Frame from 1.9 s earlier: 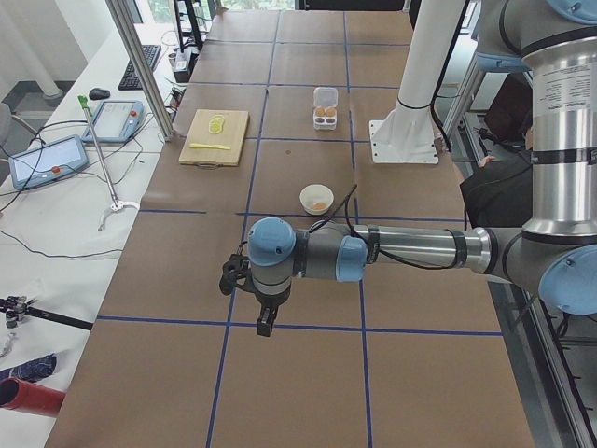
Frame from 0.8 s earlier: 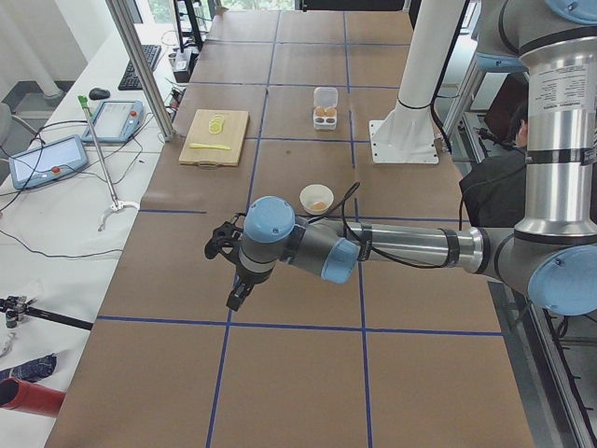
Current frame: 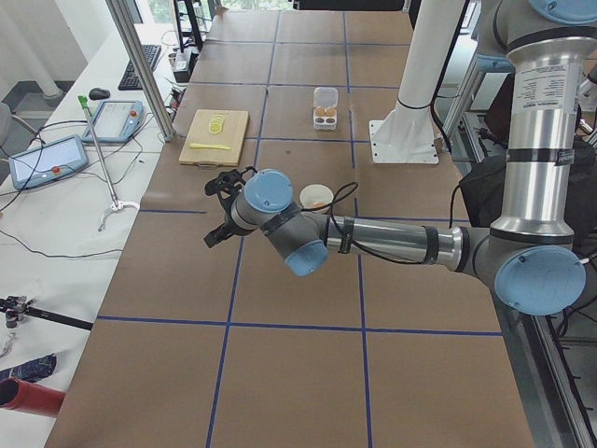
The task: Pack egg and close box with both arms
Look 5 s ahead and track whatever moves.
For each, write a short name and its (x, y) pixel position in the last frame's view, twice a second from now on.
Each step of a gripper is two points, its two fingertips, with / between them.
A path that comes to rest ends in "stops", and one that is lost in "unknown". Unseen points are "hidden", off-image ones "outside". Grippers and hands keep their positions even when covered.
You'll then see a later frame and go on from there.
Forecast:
brown egg: (319, 206) hidden hidden hidden (319, 206) (319, 206) (318, 206) (317, 203) (315, 201) (308, 190) (290, 161)
robot's left gripper: (214, 241)/(242, 224) (249, 213)/(265, 191) (285, 191)/(289, 173) (302, 195)/(301, 180) (309, 203)/(308, 190) (316, 207)/(314, 194) (320, 208)/(319, 195) (319, 209)/(318, 196) (317, 208)/(316, 195) (312, 203)/(312, 193) (285, 179)/(289, 170)

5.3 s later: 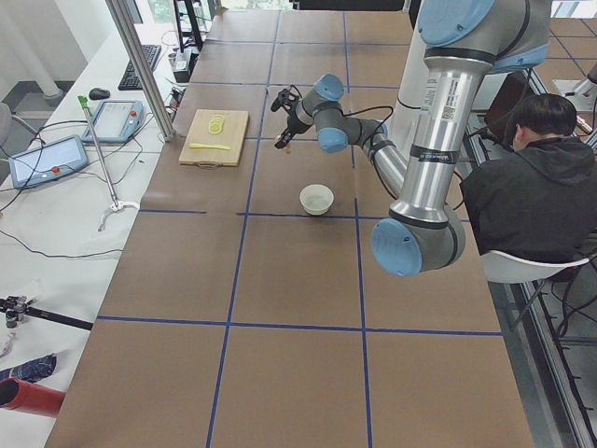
brown egg: (279, 143) (287, 128) (296, 113) (304, 103) (310, 108) (316, 113) (320, 119) (320, 119) hidden hidden hidden
robot's left gripper: (277, 145)/(283, 137) (276, 111)/(284, 104) (293, 102)/(303, 97) (305, 100)/(315, 98) (313, 106)/(322, 103) (314, 108)/(323, 105) (314, 109)/(324, 106) (314, 108)/(326, 105) (306, 99)/(318, 96) (283, 108)/(296, 103) (251, 138)/(263, 131)

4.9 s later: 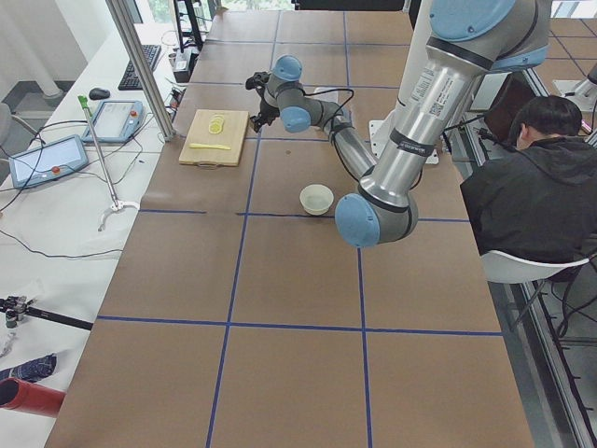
robot's left gripper: (257, 131)/(268, 125) (241, 186)/(258, 169) (226, 265)/(243, 243) (251, 333)/(263, 301) (263, 335)/(273, 300) (259, 327)/(270, 292) (255, 322)/(267, 288) (251, 318)/(263, 284) (248, 315)/(261, 282) stops
robot's right gripper: (297, 12)/(294, 5) (297, 12)/(294, 5) (297, 11)/(294, 5) (297, 11)/(293, 5) (296, 18)/(294, 13) (303, 38)/(303, 36) (315, 62)/(315, 62) (325, 90)/(325, 90) (333, 102)/(333, 102) (322, 92)/(322, 92) (305, 73)/(305, 68)

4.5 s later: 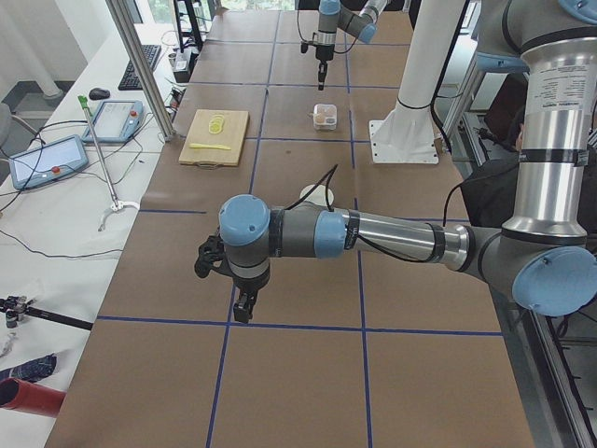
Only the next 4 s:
robot's right gripper: (322, 93)/(322, 92) (306, 74)/(306, 69) (297, 38)/(294, 28) (303, 14)/(300, 5) (312, 14)/(310, 5) stops

